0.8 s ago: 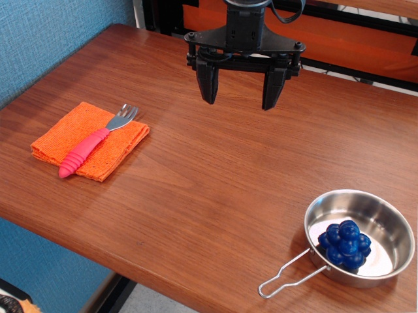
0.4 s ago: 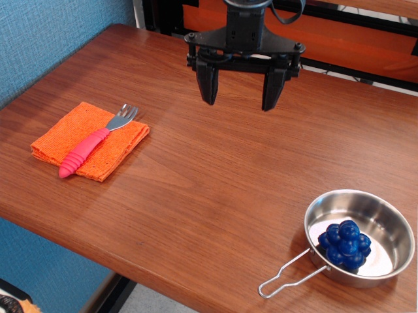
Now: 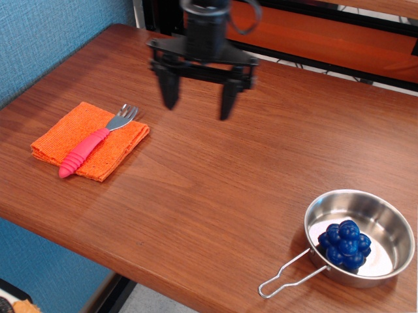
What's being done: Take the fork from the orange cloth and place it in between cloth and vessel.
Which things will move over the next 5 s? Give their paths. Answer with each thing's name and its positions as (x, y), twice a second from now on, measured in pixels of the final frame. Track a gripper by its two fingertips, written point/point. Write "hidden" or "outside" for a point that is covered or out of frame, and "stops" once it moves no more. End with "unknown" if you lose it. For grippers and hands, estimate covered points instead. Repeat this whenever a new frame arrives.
fork with pink handle: (97, 140) (97, 140) (97, 140) (97, 140) (97, 140) (97, 139) (95, 128) (103, 108) (167, 116) (230, 130) (285, 144)
black robot gripper: (170, 109)/(224, 119) (125, 117)/(171, 130) (79, 125)/(118, 141) (69, 136)/(104, 151) (66, 144)/(95, 156) (73, 148)/(93, 156) (71, 138)/(91, 147) (79, 118)/(100, 127) (144, 125)/(165, 134) (208, 139)/(230, 148) (265, 154)/(288, 162)

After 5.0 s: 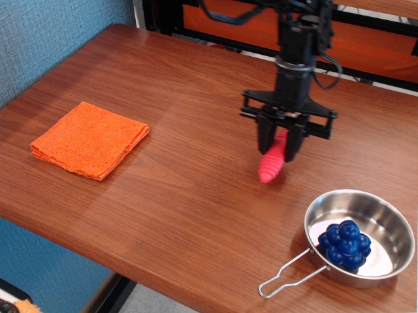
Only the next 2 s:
fork with pink handle: (285, 144) (291, 155) stops
black robot gripper: (265, 154)/(288, 162) (271, 160)/(298, 168) (257, 142)/(303, 156) (214, 104)/(255, 125) (142, 86)/(181, 100)

